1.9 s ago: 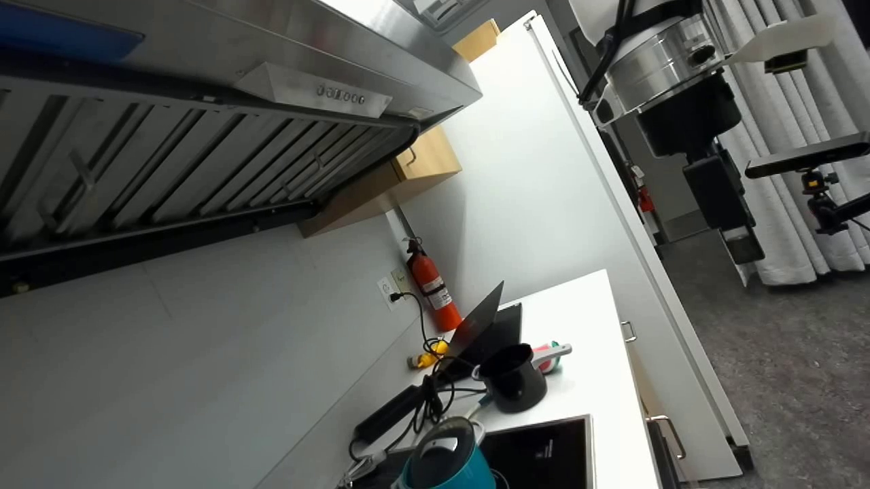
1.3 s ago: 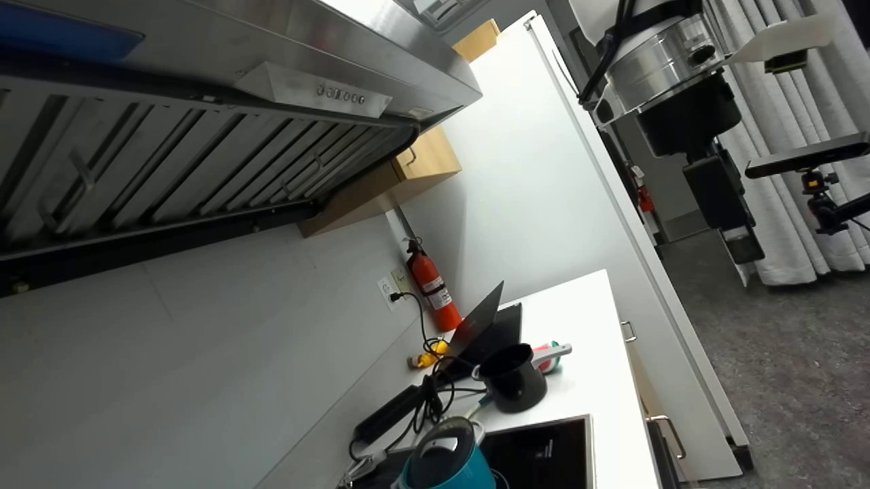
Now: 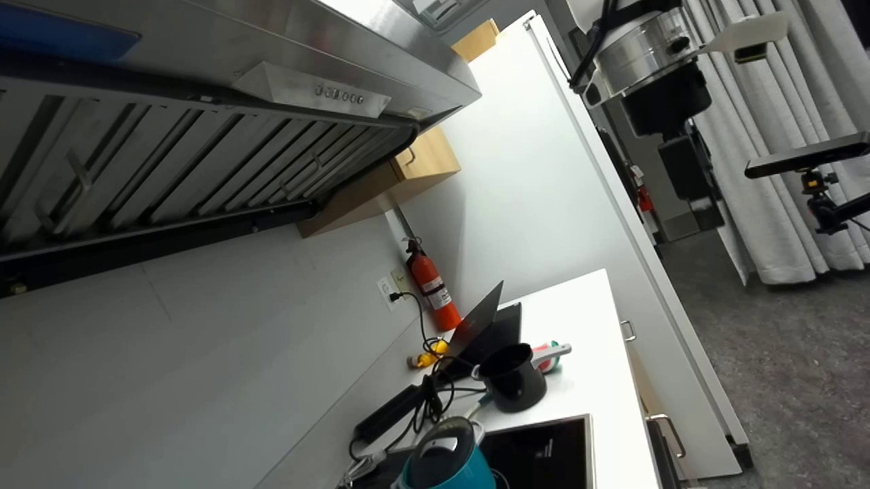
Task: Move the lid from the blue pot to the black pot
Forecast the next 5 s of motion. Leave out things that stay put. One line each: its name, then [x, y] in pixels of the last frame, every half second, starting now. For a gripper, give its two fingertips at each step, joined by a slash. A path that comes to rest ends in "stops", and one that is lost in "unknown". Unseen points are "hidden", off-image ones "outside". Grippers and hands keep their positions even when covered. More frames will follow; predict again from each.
gripper: [714, 202]/[714, 226] [671, 189]/[668, 208] [669, 190]/[666, 209] [671, 192]/[668, 211] [660, 218]/[664, 241] [623, 273]/[629, 303] [581, 315]/[584, 352] [562, 324]/[563, 362] [567, 328]/[569, 368] [562, 359]/[572, 406] [509, 363]/[512, 411]

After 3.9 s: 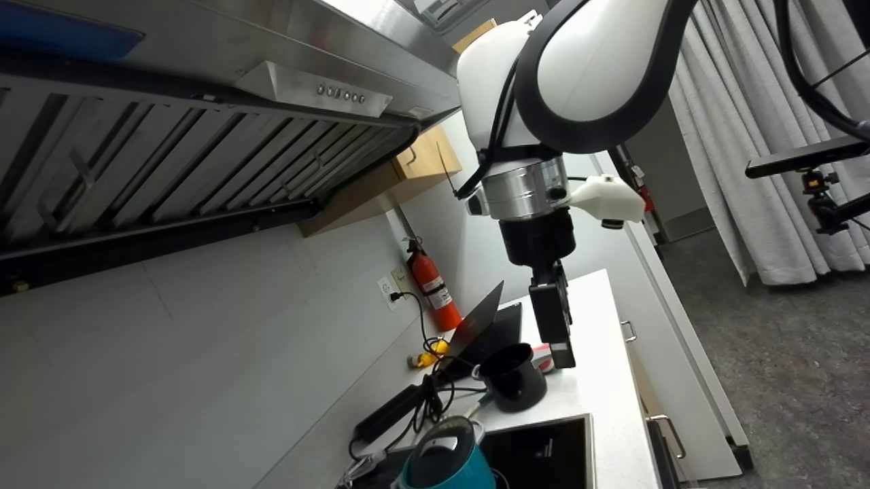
glass pot lid: [442, 451] [442, 451] [442, 451] [442, 451] [442, 451] [442, 451] [442, 451] [442, 451] [442, 450] [443, 445] [447, 433]
gripper: [564, 325]/[565, 364] [568, 351]/[576, 396] [524, 365]/[531, 414] [481, 369]/[477, 416] [462, 397]/[455, 450] [445, 404]/[433, 458] [449, 409]/[434, 463] [448, 408]/[432, 461] [444, 424]/[431, 465] [435, 434]/[431, 444] [438, 425]/[435, 432]

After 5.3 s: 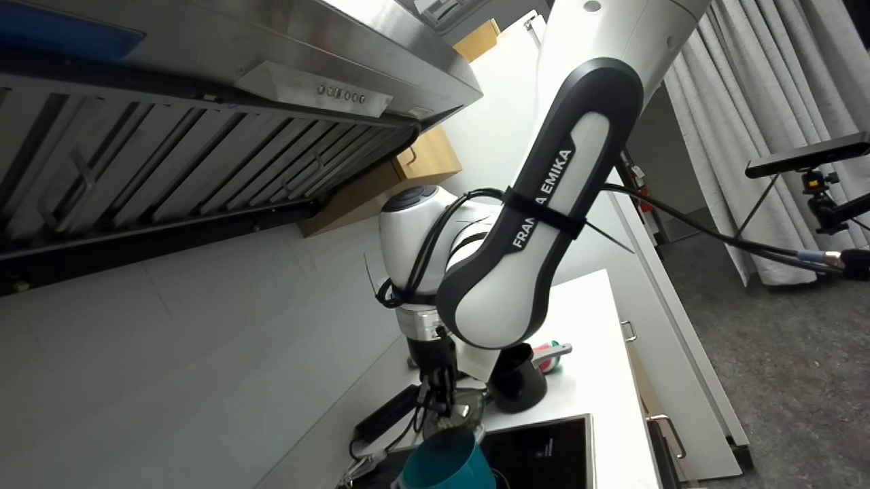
glass pot lid: [454, 416] [472, 385] [489, 355] [501, 353] [506, 360] stops
gripper: [448, 407]/[445, 414] [471, 371]/[467, 377] [486, 346]/[482, 350] [503, 342]/[498, 346] [515, 345]/[500, 357] [523, 338]/[491, 364] [511, 339]/[477, 366] [489, 339]/[456, 371] [505, 354]/[473, 394] [531, 335]/[505, 379] [566, 306]/[533, 363]

